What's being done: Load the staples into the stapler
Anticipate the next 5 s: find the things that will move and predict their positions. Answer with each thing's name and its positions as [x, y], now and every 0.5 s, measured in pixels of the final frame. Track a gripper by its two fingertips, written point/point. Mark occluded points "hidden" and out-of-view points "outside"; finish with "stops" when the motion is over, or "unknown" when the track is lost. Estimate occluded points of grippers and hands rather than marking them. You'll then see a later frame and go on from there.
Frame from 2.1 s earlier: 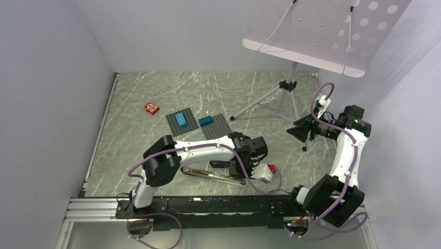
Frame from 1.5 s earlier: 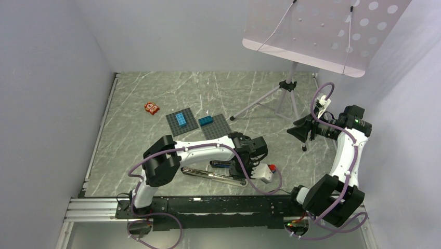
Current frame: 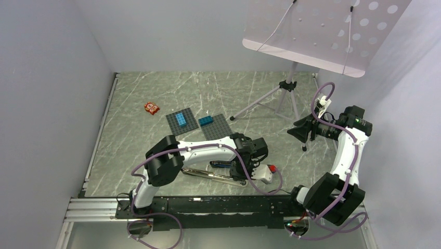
robot's left gripper: [236, 179]/[236, 180] [236, 180]/[236, 181] [236, 180]/[236, 181] [236, 179]/[236, 180] [236, 177]/[235, 181] [233, 164]/[233, 177] [205, 136]/[215, 154] [189, 140]/[203, 151] [182, 132]/[198, 145] [181, 135]/[195, 148] [181, 135]/[196, 149]
robot's right gripper: [288, 130]/[294, 123] [288, 131]/[294, 124] [288, 130]/[294, 123] [288, 130]/[294, 123] [288, 131]/[294, 124] [289, 131]/[295, 123] [272, 143]/[277, 127] [252, 147]/[256, 132] [253, 143]/[255, 141] [253, 145]/[254, 144] [253, 146]/[254, 145]

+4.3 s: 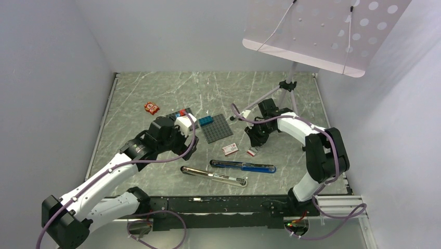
silver staple strip: hidden hidden hidden hidden hidden hidden hidden hidden hidden [239, 137] [233, 130]
robot's left gripper: [181, 135]/[195, 148] [181, 135]/[196, 149] [182, 135]/[196, 149] [182, 135]/[196, 149] [182, 136]/[197, 150] [183, 136]/[197, 150] [183, 136]/[197, 150] [183, 136]/[197, 150] [188, 136]/[201, 150] [217, 143]/[226, 157] [225, 131]/[233, 148]
robot's right gripper: [252, 146]/[253, 144] [253, 146]/[254, 145] [254, 147]/[255, 146] [254, 146]/[254, 146] [254, 142]/[254, 142] [254, 144]/[254, 143] [253, 146]/[254, 145] [253, 146]/[253, 146] [251, 141]/[251, 141] [238, 138]/[238, 138] [234, 129]/[234, 129]

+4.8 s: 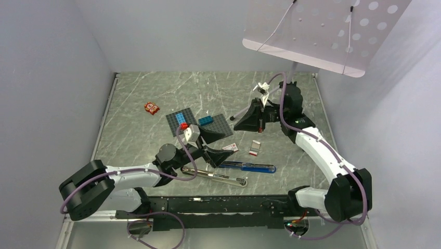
silver staple strip: [233, 129] [232, 132] [232, 134] [229, 132] [227, 132] [227, 133] [227, 133] [227, 133] [227, 138] [229, 150] [228, 155]
robot's left gripper: [225, 134]/[233, 150] [227, 128]/[234, 144] [232, 131]/[237, 146] [234, 134]/[237, 144] [231, 134]/[234, 142] [230, 133]/[233, 139] [231, 134]/[232, 138] [231, 135]/[232, 137] [229, 138]/[230, 140] [230, 153]/[231, 155] [228, 156]/[229, 158]
robot's right gripper: [234, 127]/[234, 127] [235, 130]/[235, 130] [232, 135]/[232, 135] [231, 136]/[231, 136] [228, 133]/[228, 133] [228, 134]/[228, 134] [228, 134]/[228, 134] [228, 135]/[228, 134] [236, 133]/[234, 126] [241, 156]/[236, 136] [232, 159]/[229, 142]

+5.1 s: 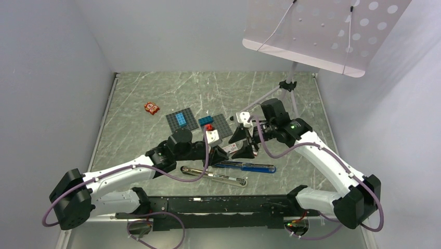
silver staple strip: [228, 155] [228, 152] [227, 152] [231, 149] [238, 155] [239, 157] [237, 157] [237, 157] [238, 158] [239, 160] hidden
robot's left gripper: [228, 156]/[228, 157] [228, 155]/[228, 156] [228, 154]/[228, 156] [213, 140]/[221, 161] [208, 145]/[215, 165] [230, 147]/[235, 166] [237, 152]/[241, 165] [238, 156]/[240, 162] [237, 158]/[238, 160] [233, 160]/[234, 162] [229, 161]/[229, 163]
robot's right gripper: [231, 157]/[228, 143] [228, 157]/[227, 149] [228, 154]/[227, 152] [232, 149]/[232, 147] [244, 156]/[243, 154] [240, 159]/[240, 156] [239, 157]/[238, 155] [238, 157]/[238, 154] [238, 158]/[237, 155] [241, 160]/[238, 146] [239, 166]/[235, 153]

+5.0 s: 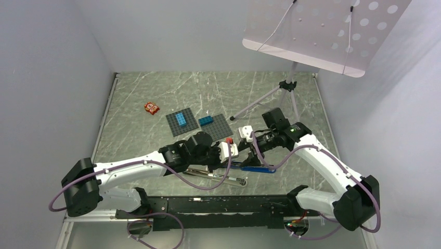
silver staple strip: hidden hidden hidden hidden [246, 151] [252, 161] [257, 164] stops
robot's left gripper: [229, 161]/[229, 163] [228, 160]/[229, 162] [228, 160]/[229, 162] [227, 158]/[229, 163] [201, 141]/[210, 161] [191, 137]/[201, 155] stops
robot's right gripper: [239, 166]/[235, 152] [233, 162]/[232, 154] [233, 161]/[232, 155] [233, 159]/[232, 156] [248, 152]/[248, 149] [254, 160]/[254, 158] [259, 160]/[259, 158] stops

